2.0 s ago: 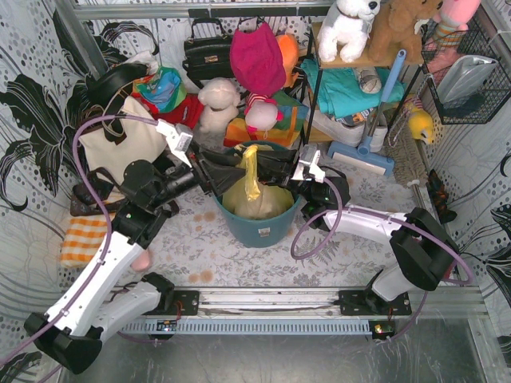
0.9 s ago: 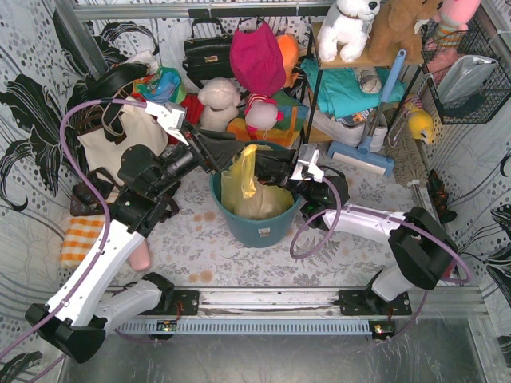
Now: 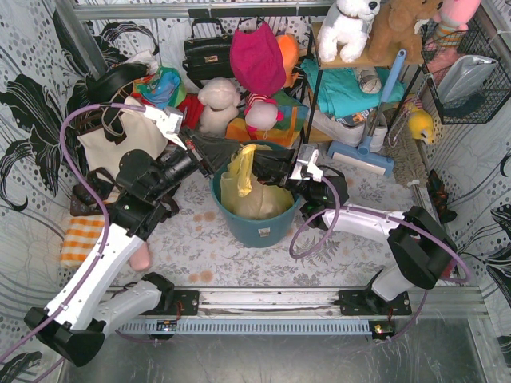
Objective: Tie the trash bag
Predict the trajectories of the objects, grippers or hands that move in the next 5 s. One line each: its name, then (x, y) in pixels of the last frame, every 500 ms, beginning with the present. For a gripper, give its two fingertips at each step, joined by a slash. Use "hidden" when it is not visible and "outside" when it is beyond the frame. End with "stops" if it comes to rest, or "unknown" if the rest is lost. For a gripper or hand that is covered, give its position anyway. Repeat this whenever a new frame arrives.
robot's left gripper: (239, 143)/(239, 143) (238, 137)/(238, 137) (237, 134)/(237, 134) (237, 134)/(237, 134) (238, 134)/(238, 134) (239, 133)/(239, 133) (237, 131)/(239, 133) (230, 126)/(243, 138) (239, 130)/(246, 137) (245, 130)/(245, 130) (245, 129)/(245, 129)
robot's right gripper: (237, 148)/(237, 148) (236, 151)/(239, 144) (238, 156)/(243, 144) (259, 163)/(265, 150) (241, 141)/(249, 126) (235, 147)/(242, 132) (238, 139)/(238, 139) (238, 140)/(238, 140) (238, 141)/(238, 141) (238, 141)/(238, 141) (243, 148)/(249, 135)

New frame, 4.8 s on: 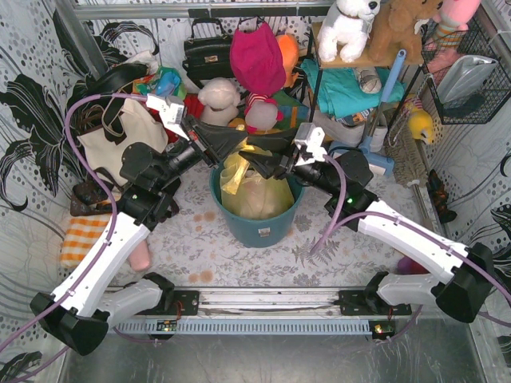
robot's left gripper: (245, 129)/(245, 129) (246, 130)/(246, 130) (231, 119)/(237, 124) (235, 129)/(246, 143) (240, 126)/(252, 140) (248, 128)/(249, 129) (251, 127)/(251, 127) (255, 130)/(255, 130) (256, 132)/(256, 132) (256, 135)/(256, 135) (253, 120)/(253, 120)
robot's right gripper: (241, 149)/(247, 137) (241, 145)/(244, 139) (242, 142)/(242, 142) (242, 141)/(242, 141) (241, 141)/(241, 141) (240, 142)/(240, 142) (245, 160)/(251, 143) (245, 187)/(246, 163) (238, 189)/(237, 162) (236, 171)/(236, 167) (239, 171)/(239, 171)

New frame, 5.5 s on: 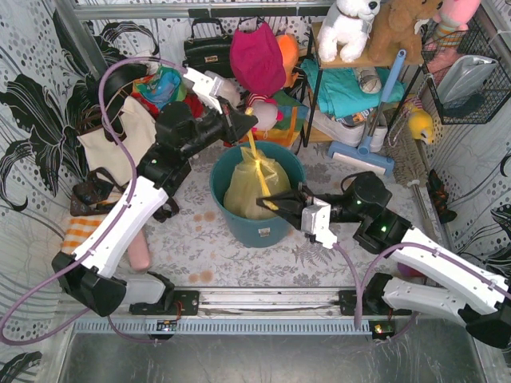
robot's left gripper: (254, 116)/(254, 116) (248, 128)/(248, 128) (243, 125)/(243, 125) (244, 122)/(244, 122) (243, 123)/(243, 123) (243, 123)/(243, 123) (245, 100)/(245, 100) (243, 132)/(243, 132) (243, 97)/(243, 97) (250, 130)/(250, 130) (257, 116)/(257, 116)
robot's right gripper: (256, 203)/(256, 203) (266, 238)/(266, 238) (270, 247)/(270, 247) (262, 201)/(273, 188) (274, 211)/(286, 207) (270, 232)/(277, 231) (262, 210)/(262, 210) (268, 235)/(268, 235) (263, 221)/(263, 221) (258, 210)/(258, 210) (242, 167)/(248, 155)

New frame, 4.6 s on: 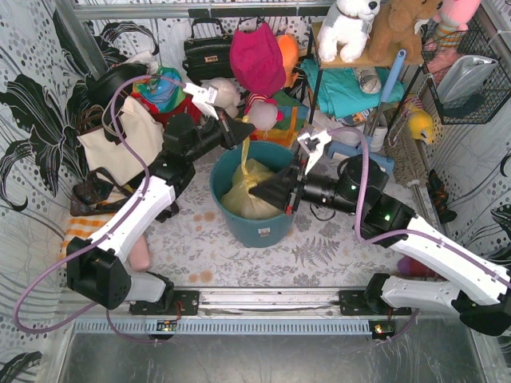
robot's left gripper: (253, 124)/(253, 124) (257, 117)/(257, 117) (258, 119)/(258, 119) (258, 119)/(258, 119) (257, 119)/(257, 119) (257, 119)/(257, 119) (256, 119)/(256, 119) (248, 95)/(248, 95) (249, 114)/(249, 114) (251, 94)/(251, 94) (257, 124)/(257, 124)
robot's right gripper: (250, 189)/(250, 189) (246, 171)/(255, 152) (266, 211)/(275, 181) (266, 228)/(271, 192) (256, 198)/(264, 178) (250, 183)/(256, 172) (241, 165)/(247, 156) (243, 147)/(243, 147) (240, 220)/(240, 220) (236, 225)/(236, 225) (244, 244)/(244, 244)

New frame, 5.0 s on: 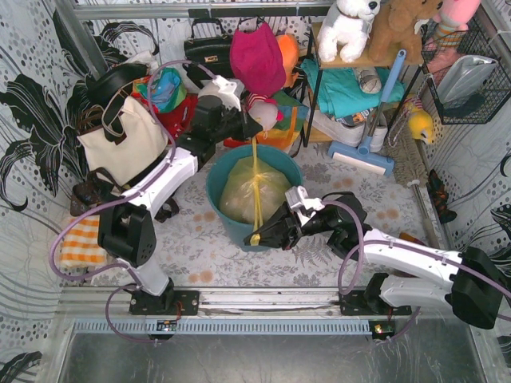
robot's left gripper: (257, 123)/(257, 123) (250, 98)/(250, 98) (255, 103)/(255, 103) (249, 102)/(257, 113) (219, 98)/(239, 113) (178, 125)/(207, 125) (172, 140)/(200, 137) (162, 154)/(191, 147) (156, 171)/(183, 160) (150, 195)/(175, 182) (159, 190)/(186, 182)
robot's right gripper: (244, 243)/(244, 243) (245, 175)/(245, 175) (239, 120)/(239, 120) (248, 139)/(267, 121) (271, 164)/(297, 137) (288, 181)/(314, 150) (300, 212)/(317, 174) (310, 164)/(343, 140) (343, 151)/(374, 141) (361, 182)/(389, 184) (362, 187)/(389, 191)

